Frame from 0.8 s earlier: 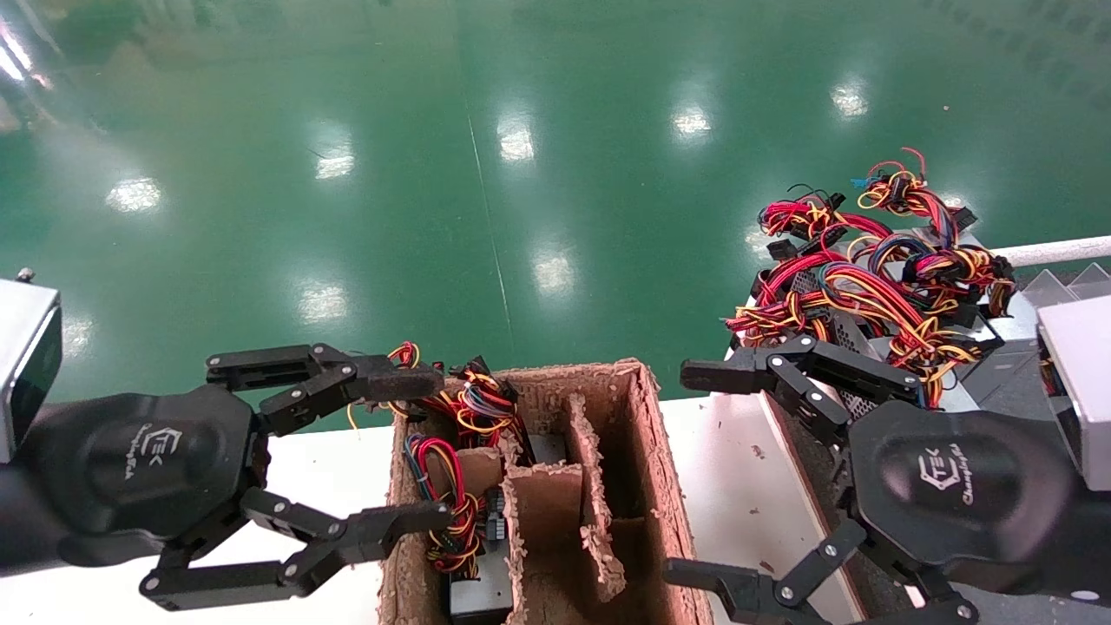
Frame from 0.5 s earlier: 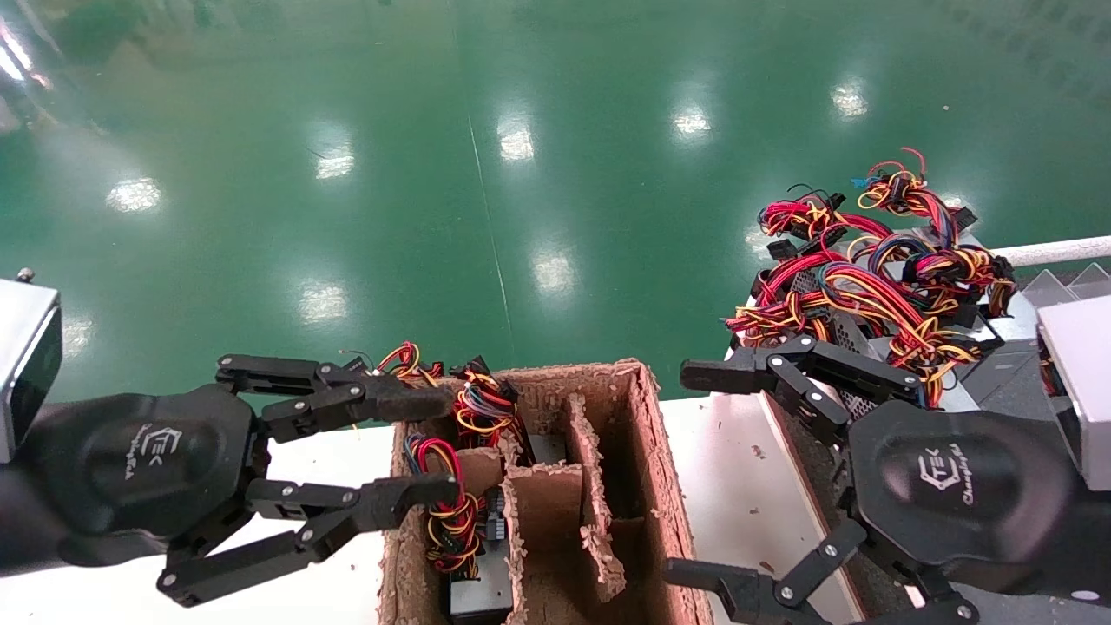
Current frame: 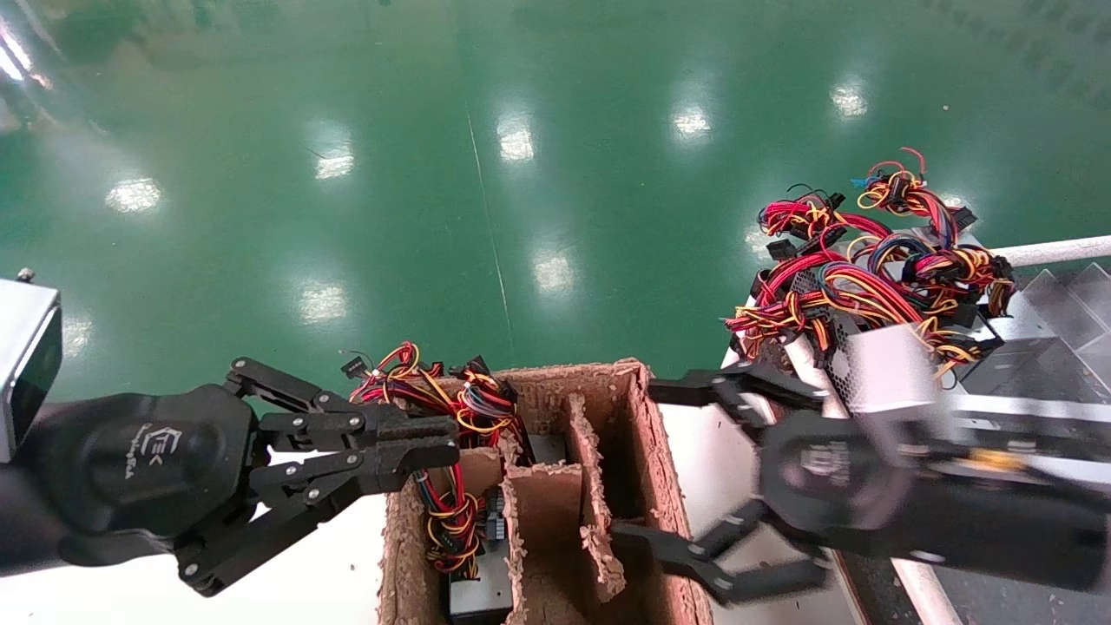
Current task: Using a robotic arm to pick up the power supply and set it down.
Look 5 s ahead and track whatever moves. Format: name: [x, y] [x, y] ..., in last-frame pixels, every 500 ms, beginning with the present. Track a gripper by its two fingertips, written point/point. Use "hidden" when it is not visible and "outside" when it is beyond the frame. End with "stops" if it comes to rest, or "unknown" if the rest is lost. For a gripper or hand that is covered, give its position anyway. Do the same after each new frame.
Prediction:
grey power supply with colorful cables: [465, 540] [465, 540] [465, 540] [465, 540] [465, 540] [464, 538] [467, 502] [633, 461] [799, 420] [932, 387] hidden
robot's left gripper: [458, 461]/[458, 428] [459, 450]/[459, 438] [457, 470]/[456, 420] [443, 513]/[444, 387] [424, 546]/[428, 367] stops
robot's right gripper: [616, 528]/[640, 417] [530, 524]/[560, 440] [450, 541]/[482, 459] [417, 522]/[446, 459] [412, 498]/[429, 467] [411, 471]/[416, 463] [437, 392]/[439, 387] [562, 177]/[565, 173] outside outside outside

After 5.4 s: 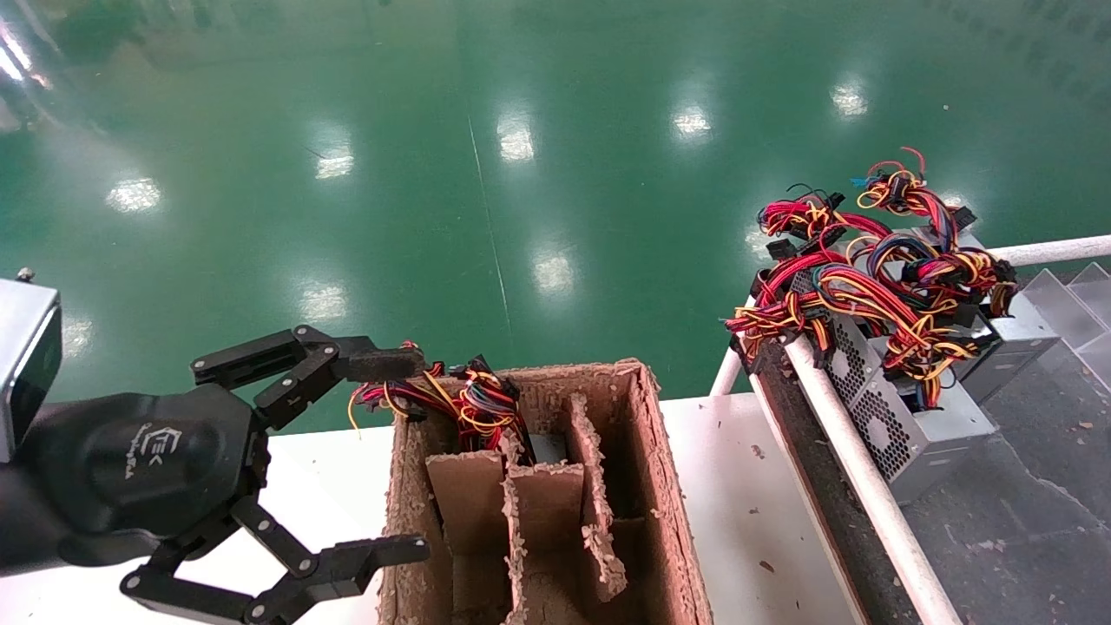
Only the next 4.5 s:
grey power supply with colorful cables: hidden [1043, 388] [1034, 375] [1034, 400] [1014, 385] [1006, 381] [999, 377] stops
robot's right gripper: outside outside outside outside [1091, 263]/[1095, 260] [1055, 258]/[1060, 254] [1048, 289]/[1063, 275] outside [1010, 261]/[1060, 203] [890, 324]/[926, 247]

